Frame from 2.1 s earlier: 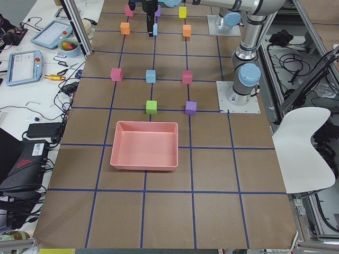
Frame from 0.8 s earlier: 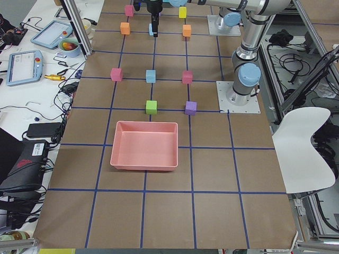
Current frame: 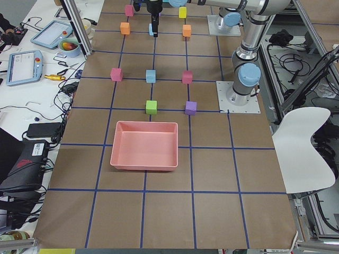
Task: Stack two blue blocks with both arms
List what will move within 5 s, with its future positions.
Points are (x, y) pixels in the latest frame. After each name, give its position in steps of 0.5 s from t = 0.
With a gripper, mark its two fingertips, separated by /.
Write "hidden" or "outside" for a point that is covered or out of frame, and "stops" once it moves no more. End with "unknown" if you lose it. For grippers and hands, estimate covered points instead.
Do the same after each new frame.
light blue block: (153, 29) (153, 29) (153, 29) (153, 29) (151, 30) (149, 32) (147, 35) (147, 41) (146, 47) stops
robot's right gripper: outside (151, 13)/(151, 5) (150, 25)/(150, 17) (152, 29)/(152, 22) (153, 31)/(153, 25) (151, 31)/(151, 27) (146, 37)/(147, 32) (146, 47)/(146, 42) (146, 50)/(147, 45) (147, 53)/(148, 48) (145, 51)/(146, 44)

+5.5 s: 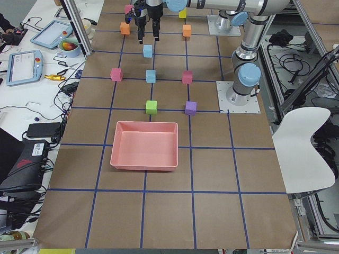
light blue block: (150, 76) (150, 76) (150, 76) (149, 75) (146, 73) (142, 63) (139, 50) (143, 46) (147, 43) stops
robot's left gripper: (153, 47)/(154, 36) (145, 64)/(146, 53) (148, 76)/(149, 66) (151, 80)/(152, 70) (150, 79)/(151, 73) (142, 66)/(142, 61) (141, 49)/(141, 44) (145, 47)/(146, 42) (148, 46)/(149, 41) stops
robot's right gripper: (137, 34)/(139, 27) (143, 14)/(144, 7) (155, 1)/outside outside stops

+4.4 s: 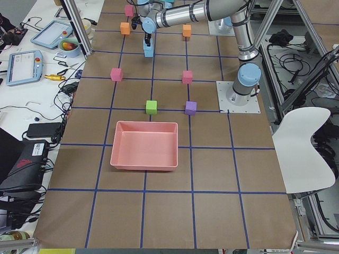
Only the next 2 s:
robot's left gripper: (149, 47)/(150, 42) (149, 47)/(150, 42) (143, 42)/(144, 32) (138, 43)/(140, 32) (147, 41)/(150, 31)

